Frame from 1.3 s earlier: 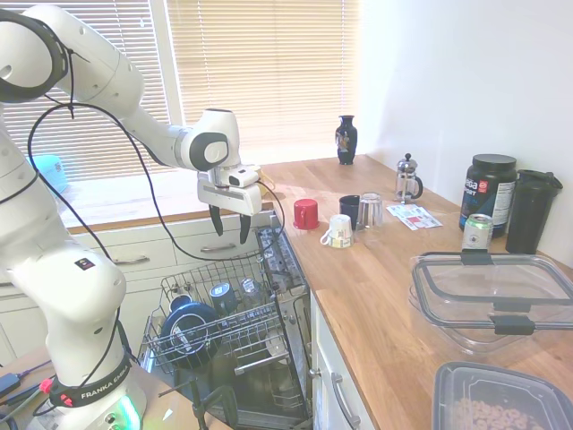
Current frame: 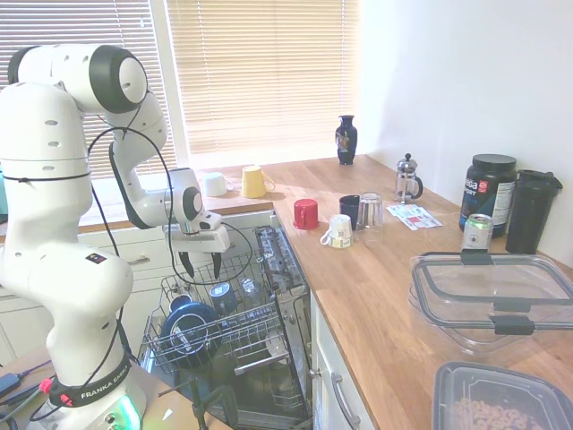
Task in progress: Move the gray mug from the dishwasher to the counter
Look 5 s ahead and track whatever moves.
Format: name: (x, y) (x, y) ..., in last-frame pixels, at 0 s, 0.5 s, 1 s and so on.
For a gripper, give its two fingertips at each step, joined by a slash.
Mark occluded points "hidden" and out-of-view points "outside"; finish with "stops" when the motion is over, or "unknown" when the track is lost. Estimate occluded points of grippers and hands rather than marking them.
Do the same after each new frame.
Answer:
gray mug: (224, 299) (224, 299) (224, 299) (224, 299) (224, 299) (224, 299) (224, 300) (223, 301) (223, 302) (220, 294) (216, 281)
gripper: (217, 274)/(194, 273) (213, 285)/(190, 288) (221, 294)/(199, 297) (230, 296)/(209, 300) (231, 305)/(209, 309) (235, 304)/(214, 308) (232, 310)/(217, 314) (228, 313)/(221, 314) (225, 313)/(224, 313) (221, 309)/(220, 309) (216, 296)/(215, 297)

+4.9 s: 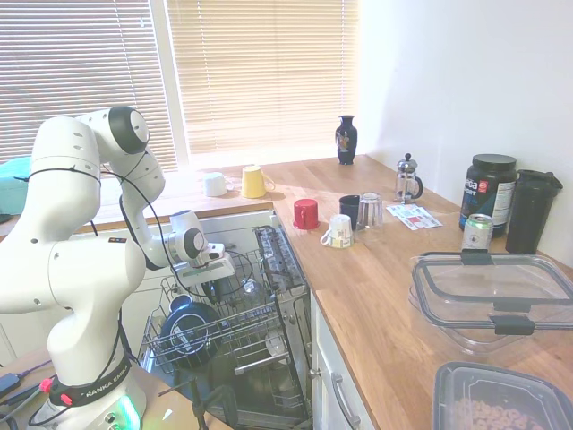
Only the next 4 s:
gray mug: (217, 286) (211, 262) (230, 238) (250, 214) (263, 208) (276, 205) (285, 203) (289, 203) (292, 203)
gripper: (217, 299)/(216, 300) (212, 274)/(211, 274) (226, 231)/(225, 231) (246, 221)/(245, 222) (254, 214)/(253, 214) (269, 212)/(268, 212) (283, 212)/(282, 212) (286, 215)/(286, 215) (286, 216)/(286, 216)

